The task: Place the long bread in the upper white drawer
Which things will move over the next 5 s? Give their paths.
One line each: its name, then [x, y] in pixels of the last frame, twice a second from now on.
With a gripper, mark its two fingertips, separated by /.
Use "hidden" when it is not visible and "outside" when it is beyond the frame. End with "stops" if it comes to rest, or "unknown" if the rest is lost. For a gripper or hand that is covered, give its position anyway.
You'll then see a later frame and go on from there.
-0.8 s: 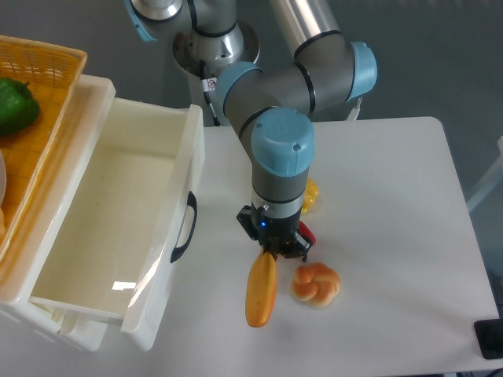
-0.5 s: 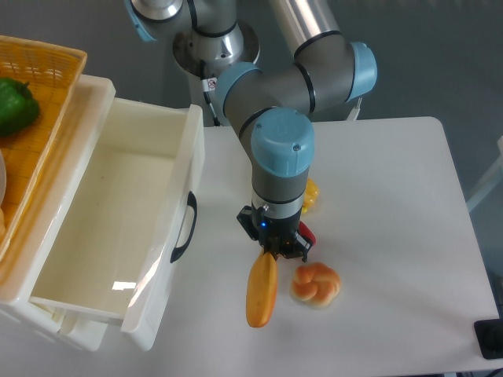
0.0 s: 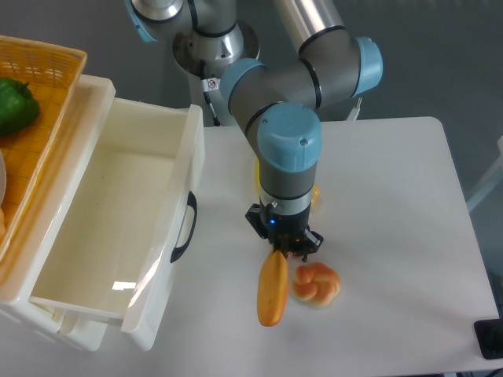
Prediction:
long bread: [277, 258] [284, 248] [281, 225] [253, 187] [222, 171] [192, 154] [163, 158] [140, 171] [132, 201] [118, 220] [114, 221]
gripper: [283, 252]/[283, 252] [288, 246]/[288, 246] [287, 222]/[287, 222] [258, 186]/[258, 186] [214, 161]/[214, 161] [193, 152]/[193, 152] [162, 158]/[162, 158] [142, 171]/[138, 168] [144, 186]/[123, 172] [149, 191]/[121, 172] [177, 191]/[147, 172]

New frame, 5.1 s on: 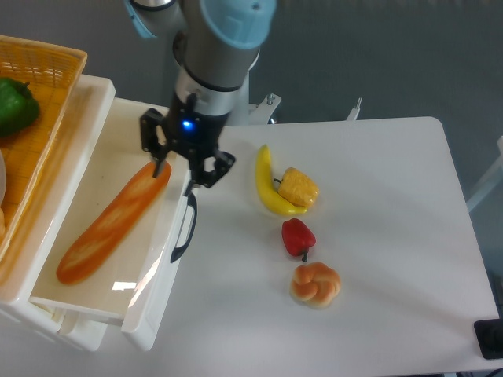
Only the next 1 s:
gripper: [191, 191]/[161, 173] [238, 213]/[200, 195] [265, 223]/[216, 200]

